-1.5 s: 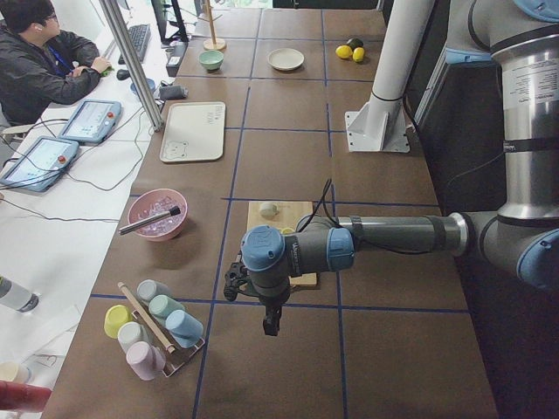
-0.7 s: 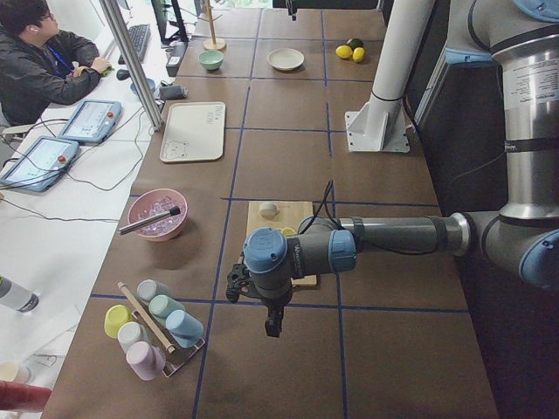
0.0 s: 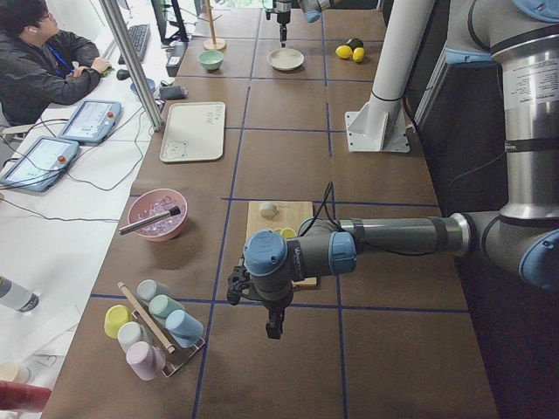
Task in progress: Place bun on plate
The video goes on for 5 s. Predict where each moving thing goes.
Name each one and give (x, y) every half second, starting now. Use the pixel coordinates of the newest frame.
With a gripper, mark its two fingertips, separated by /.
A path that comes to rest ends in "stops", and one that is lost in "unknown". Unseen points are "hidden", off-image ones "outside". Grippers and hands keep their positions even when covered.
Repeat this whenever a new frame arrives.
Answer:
cream round plate: (286, 59) (285, 60) (285, 60) (285, 61) (282, 74) (277, 93) (278, 107) (280, 118) (282, 127) stops
left gripper (near arm): (274, 339)/(275, 328) (274, 339)/(275, 328) (274, 339)/(275, 328) (274, 339)/(275, 328) (274, 339)/(275, 328) (274, 339)/(275, 328) (274, 339)/(275, 328) (274, 339)/(275, 328) (270, 335)/(272, 325) (253, 318)/(256, 309) (236, 302)/(240, 293)
right gripper (far arm): (283, 47)/(283, 44) (283, 49)/(283, 46) (284, 51)/(284, 48) (284, 51)/(284, 49) (283, 63)/(283, 61) (281, 82)/(281, 80) (281, 93)/(281, 91) (281, 102)/(282, 98) (281, 101)/(282, 97) (282, 71)/(282, 67) (282, 40)/(283, 37)

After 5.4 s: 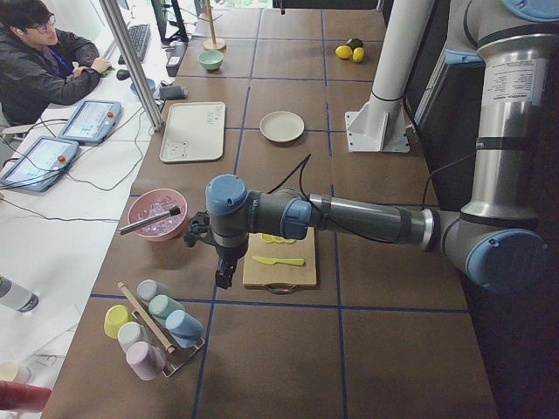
small white bun: hidden hidden hidden (268, 209) (268, 209) (269, 204) (271, 192) (278, 151) (280, 144) (281, 137) (283, 130)
left gripper (near arm): (222, 288)/(226, 279) (237, 260)/(240, 252) (251, 232)/(254, 224) (260, 219)/(262, 211) (262, 221)/(264, 214) (264, 213)/(266, 206) (268, 196)/(269, 191) (276, 156)/(277, 151) (278, 148)/(279, 144) (280, 140)/(281, 136) (282, 133)/(283, 128)

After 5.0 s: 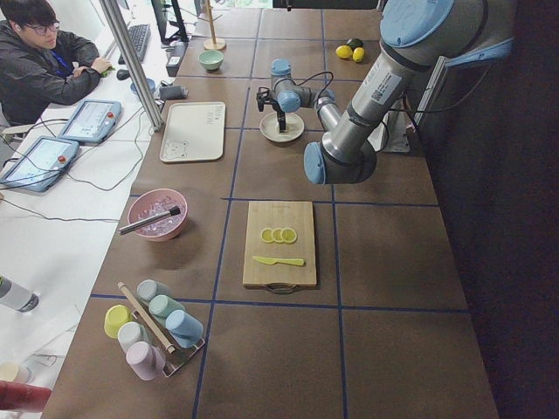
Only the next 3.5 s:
left gripper (near arm): (282, 133)/(283, 128) (277, 143)/(277, 138) (271, 152)/(272, 147) (264, 203)/(266, 197) (257, 265)/(260, 257) (257, 299)/(259, 290) (262, 308)/(264, 299) (266, 318)/(268, 308)

